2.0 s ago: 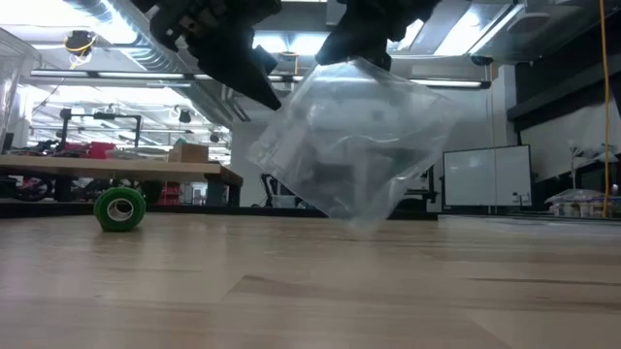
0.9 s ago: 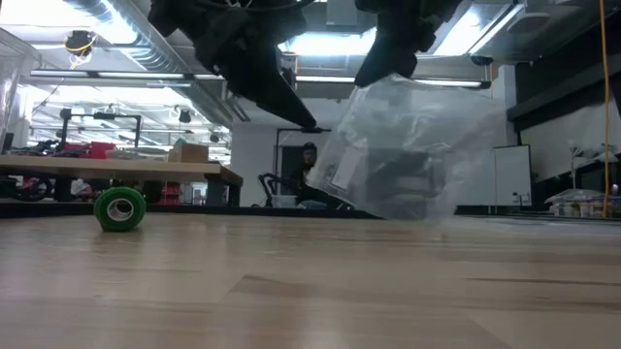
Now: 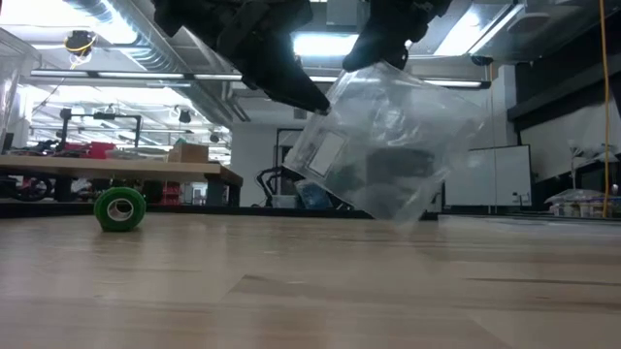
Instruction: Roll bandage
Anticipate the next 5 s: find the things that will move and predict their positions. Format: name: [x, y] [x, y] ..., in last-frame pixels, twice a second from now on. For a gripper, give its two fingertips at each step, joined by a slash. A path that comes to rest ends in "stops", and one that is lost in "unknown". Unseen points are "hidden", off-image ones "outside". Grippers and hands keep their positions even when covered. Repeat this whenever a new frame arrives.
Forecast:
clear plastic zip bag: [384, 145] [393, 150] [396, 150] [393, 150] [391, 149] [393, 149] [395, 147] [393, 147] [385, 146] [384, 140] [376, 139]
robot's left gripper: [326, 112]/[324, 108] [325, 113]/[323, 110] [325, 113]/[323, 110] [322, 116]/[321, 113] [321, 117]/[320, 114] [314, 125]/[312, 122] [314, 125]/[312, 123] [314, 125]/[312, 123] [320, 119]/[317, 115] [319, 121]/[317, 118] [318, 120]/[317, 120]
robot's right gripper: [345, 67]/[345, 67] [351, 78]/[351, 78] [352, 79]/[352, 79] [352, 78]/[352, 79] [350, 76]/[350, 77] [351, 77]/[351, 77] [348, 72]/[348, 72] [347, 74]/[347, 74] [345, 74]/[345, 74] [339, 61]/[339, 61] [336, 57]/[336, 57]

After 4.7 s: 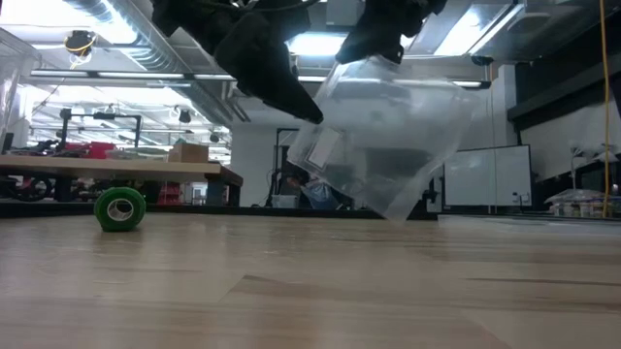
clear plastic zip bag: [383, 138] [371, 139] [340, 147] [338, 149] [324, 159] [299, 164] [295, 165] [316, 158] [337, 151] [356, 132] [361, 104]
robot's left gripper: [319, 121]/[317, 119] [310, 128]/[310, 128] [273, 149]/[273, 149] [277, 146]/[277, 146] [275, 147]/[275, 147] [255, 146]/[255, 146] [250, 152]/[250, 152] [271, 153]/[271, 153] [283, 147]/[283, 147] [294, 138]/[294, 138] [319, 92]/[319, 92]
robot's right gripper: [338, 59]/[338, 59] [336, 56]/[336, 58] [340, 70]/[342, 76] [345, 91]/[346, 101] [322, 137]/[325, 145] [343, 161]/[344, 161] [333, 156]/[335, 157] [374, 177]/[375, 178] [436, 190]/[435, 190] [469, 155]/[467, 157] [443, 135]/[442, 136]

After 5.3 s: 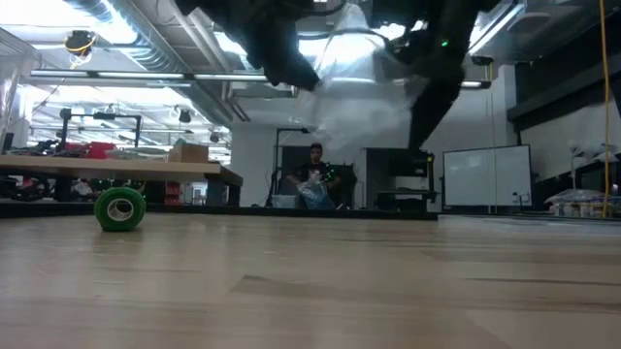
clear plastic zip bag: [357, 89] [336, 106] [289, 112] [240, 94] [275, 57] [304, 77] [306, 85] [305, 86] [304, 93] stops
robot's left gripper: [319, 87]/[319, 87] [299, 99]/[299, 99] [254, 104]/[254, 104] [175, 78]/[175, 78] [237, 57]/[237, 57] [261, 99]/[261, 99] stops
robot's right gripper: [413, 154]/[413, 154] [356, 142]/[359, 143] [414, 145]/[416, 146] [497, 107]/[500, 109] [457, 81]/[456, 89] [412, 109]/[411, 117] [360, 101]/[359, 110] [357, 122]/[357, 131] [387, 128]/[385, 136] [446, 169]/[446, 174] [444, 169]/[444, 175]

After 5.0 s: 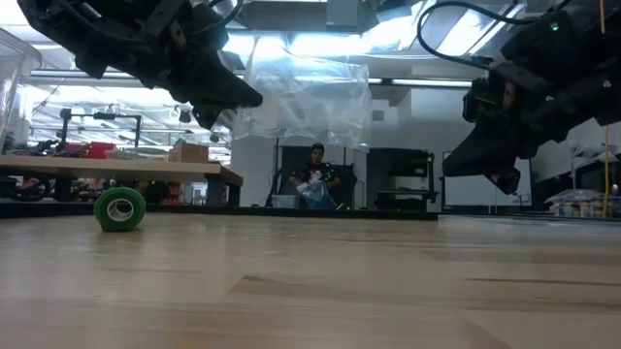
clear plastic zip bag: [304, 97] [303, 97] [302, 98] [299, 99] [295, 102] [292, 108] [278, 119] [282, 82] [286, 73] [289, 77] [293, 93]
robot's left gripper: [260, 102]/[260, 102] [259, 103]/[259, 103] [259, 104]/[259, 104] [260, 102]/[260, 102] [260, 101]/[260, 101] [261, 105]/[261, 105] [235, 113]/[235, 113] [227, 76]/[227, 76] [229, 70]/[229, 70] [234, 75]/[234, 75] [242, 86]/[242, 86]
robot's right gripper: [444, 169]/[444, 175] [449, 179]/[450, 187] [424, 130]/[427, 157] [390, 88]/[391, 116] [359, 98]/[361, 125] [330, 54]/[333, 84] [326, 54]/[328, 77] [324, 40]/[322, 66] [313, 35]/[307, 63] [323, 50]/[317, 77] [334, 90]/[334, 92]

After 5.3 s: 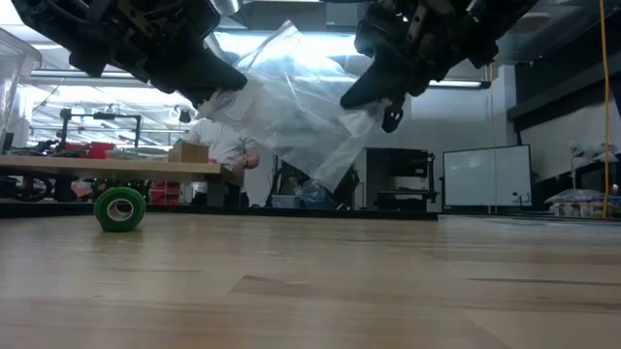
clear plastic zip bag: [295, 104] [300, 96] [297, 114] [282, 150] [269, 157] [281, 152] [294, 151] [292, 156] [292, 157] [277, 161] [250, 167]
robot's left gripper: [243, 85]/[243, 85] [261, 49]/[260, 49] [262, 51]/[262, 51] [235, 114]/[235, 114] [212, 113]/[212, 113] [221, 99]/[221, 99] [245, 102]/[245, 102] [251, 102]/[251, 102] [250, 102]/[250, 102] [240, 111]/[240, 111] [240, 111]/[240, 111]
robot's right gripper: [344, 104]/[344, 105] [348, 107]/[348, 107] [348, 117]/[348, 117] [338, 113]/[338, 122] [311, 73]/[314, 91] [307, 51]/[309, 75] [321, 40]/[318, 70] [328, 71]/[328, 97] [301, 71]/[305, 96] [281, 68]/[282, 92] [279, 97]/[281, 119]

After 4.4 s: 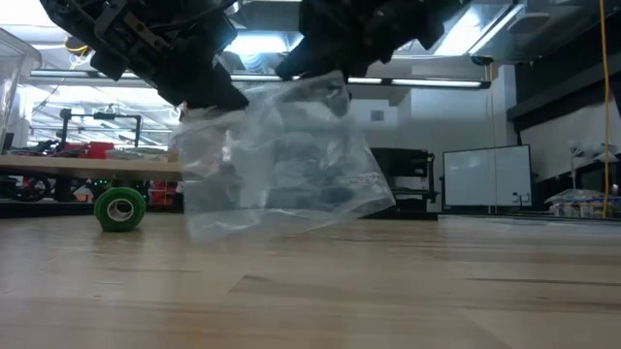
clear plastic zip bag: [282, 160] [256, 166] [241, 165] [234, 165] [235, 165] [250, 162] [245, 163] [230, 162] [226, 161] [226, 166] [240, 177]
robot's left gripper: [243, 107]/[243, 107] [240, 111]/[240, 111] [239, 113]/[239, 113] [247, 119]/[247, 118] stops
robot's right gripper: [279, 73]/[281, 98] [278, 93]/[281, 114] [281, 92]/[282, 116] [288, 89]/[289, 116] [296, 82]/[298, 114] [282, 85]/[287, 114] [297, 78]/[299, 111] [287, 91]/[291, 126] [287, 80]/[289, 112] [293, 100]/[293, 103] [316, 155]/[316, 156]

